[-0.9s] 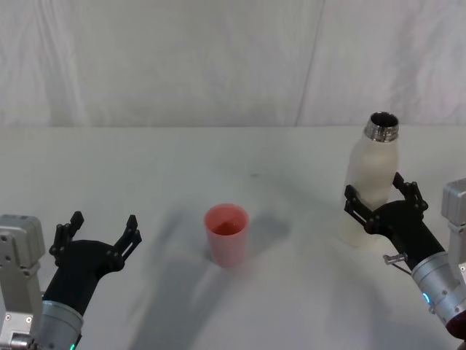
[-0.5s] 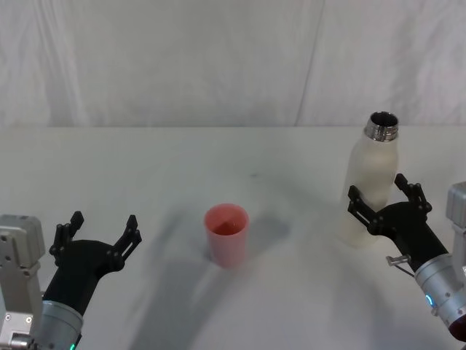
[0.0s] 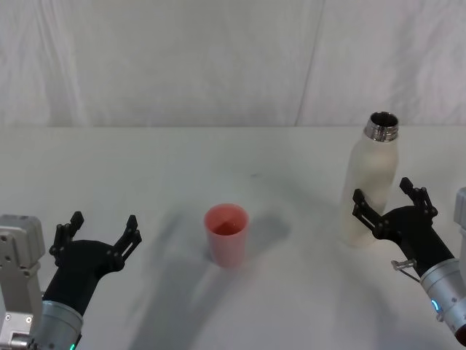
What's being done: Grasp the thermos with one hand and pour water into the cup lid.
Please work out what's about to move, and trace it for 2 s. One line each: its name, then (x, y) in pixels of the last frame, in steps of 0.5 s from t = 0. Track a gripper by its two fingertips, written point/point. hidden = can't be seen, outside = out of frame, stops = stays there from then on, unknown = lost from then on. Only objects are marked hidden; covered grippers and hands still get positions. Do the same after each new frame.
robot's right gripper: (357, 191)/(401, 181) (360, 201)/(404, 192) (366, 216)/(411, 208) (365, 221)/(410, 212) (365, 220)/(410, 212)

